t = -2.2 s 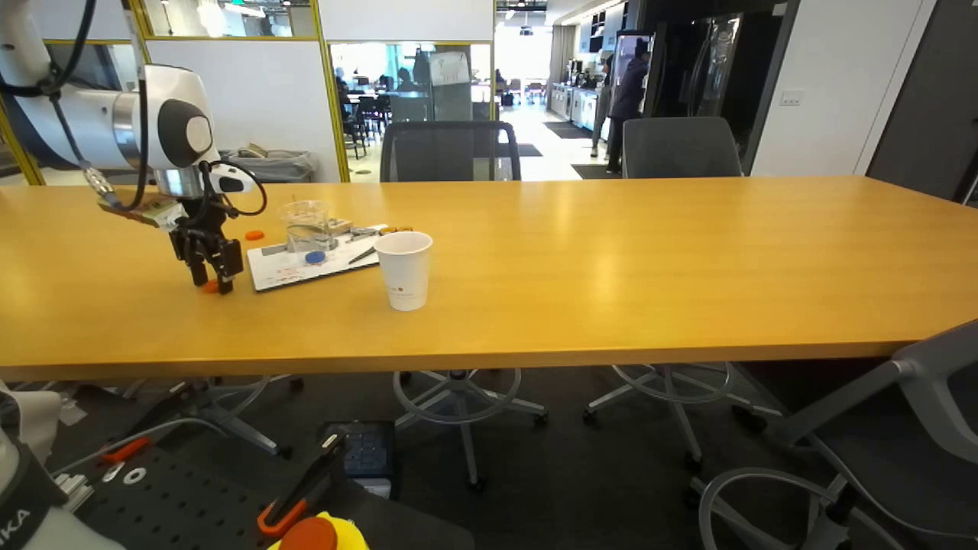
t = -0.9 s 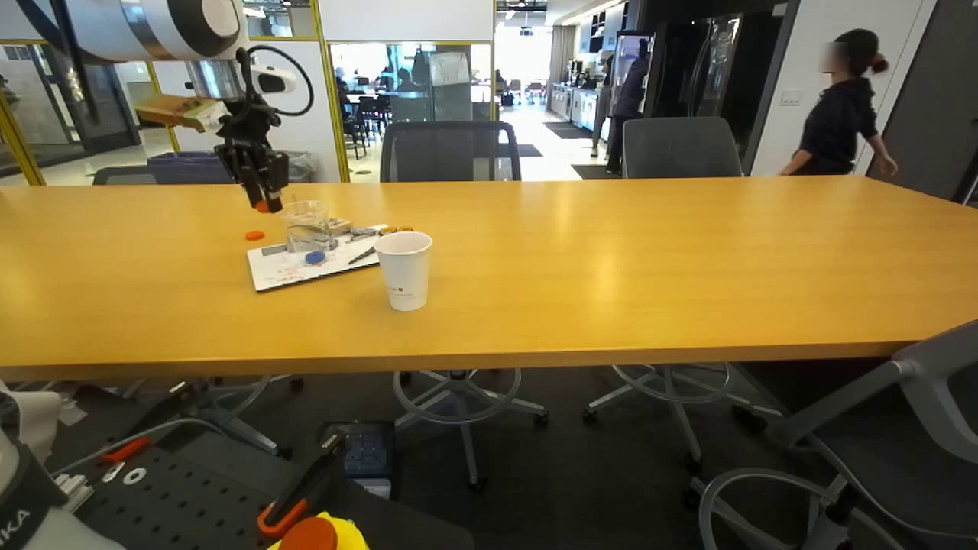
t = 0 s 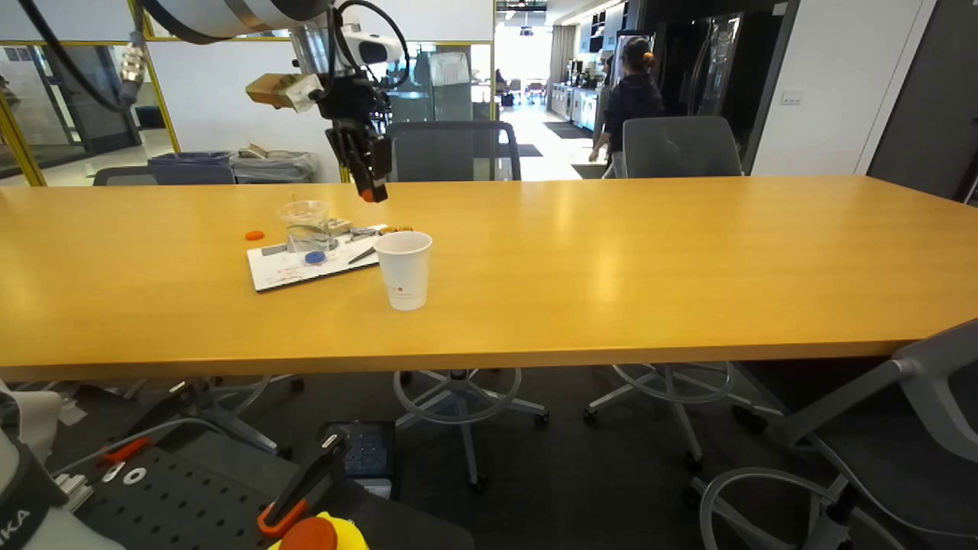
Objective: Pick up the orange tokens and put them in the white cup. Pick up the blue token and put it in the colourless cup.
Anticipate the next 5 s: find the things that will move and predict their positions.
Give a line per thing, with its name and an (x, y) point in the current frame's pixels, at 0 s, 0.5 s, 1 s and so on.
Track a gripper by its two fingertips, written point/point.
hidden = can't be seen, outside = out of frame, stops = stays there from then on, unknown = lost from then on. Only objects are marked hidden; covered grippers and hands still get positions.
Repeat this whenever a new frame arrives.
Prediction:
orange token: (370, 194) (386, 228) hidden hidden hidden hidden hidden hidden hidden hidden hidden
gripper: (382, 200)/(368, 196) (397, 234)/(384, 229) (402, 246)/(389, 240) (402, 229)/(374, 218) (350, 189)/(314, 183) (303, 184)/(259, 182) (284, 186)/(237, 186) (281, 209)/(235, 210) (277, 217)/(232, 218) (271, 222)/(227, 224) (272, 224)/(229, 228)

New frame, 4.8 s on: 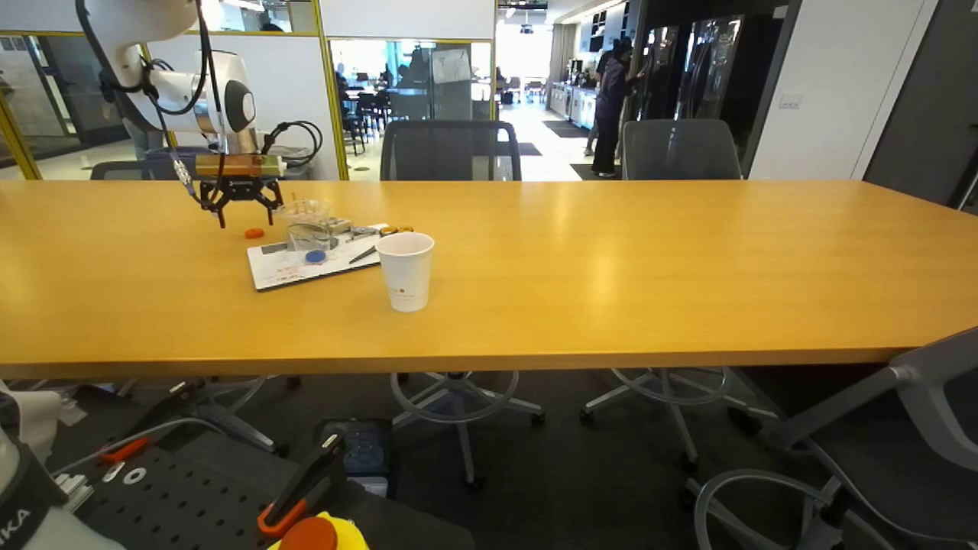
orange token: (254, 235) (254, 235) (254, 235) (255, 234) (269, 218) (283, 202) (306, 186) (341, 170) (370, 181) (386, 202) (396, 212)
gripper: (270, 223)/(226, 227) (274, 226)/(232, 231) (276, 228)/(234, 234) (275, 231)/(240, 235) (269, 233)/(251, 235) (282, 219)/(264, 221) (318, 177)/(300, 179) (357, 163)/(338, 165) (388, 180)/(368, 182) (399, 205)/(379, 205) (410, 212)/(389, 212)

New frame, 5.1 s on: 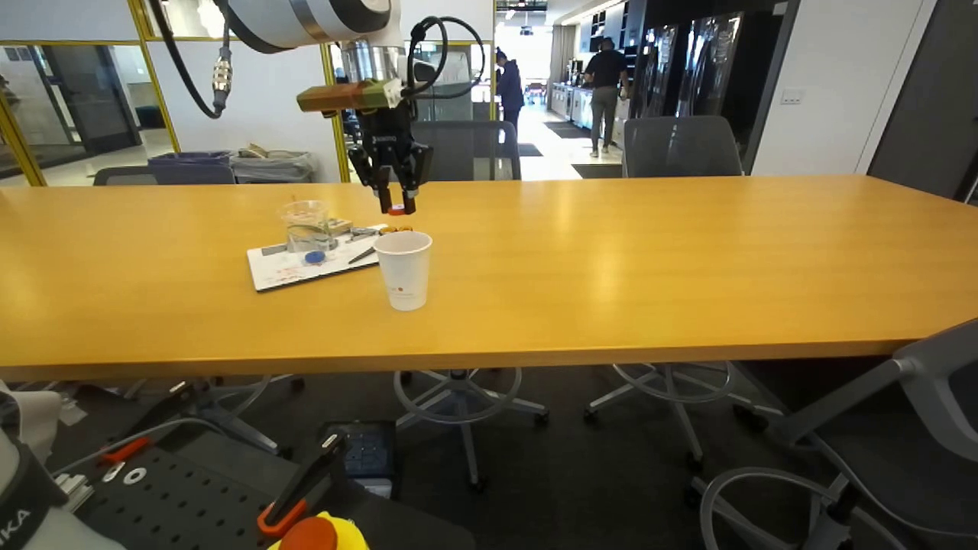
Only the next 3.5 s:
gripper: (411, 213)/(390, 213) (412, 225)/(391, 224) (415, 230)/(382, 228) (416, 215)/(369, 213) (370, 158)/(320, 154) (282, 119)/(227, 118) (174, 94)/(119, 95) (171, 98)/(116, 99)

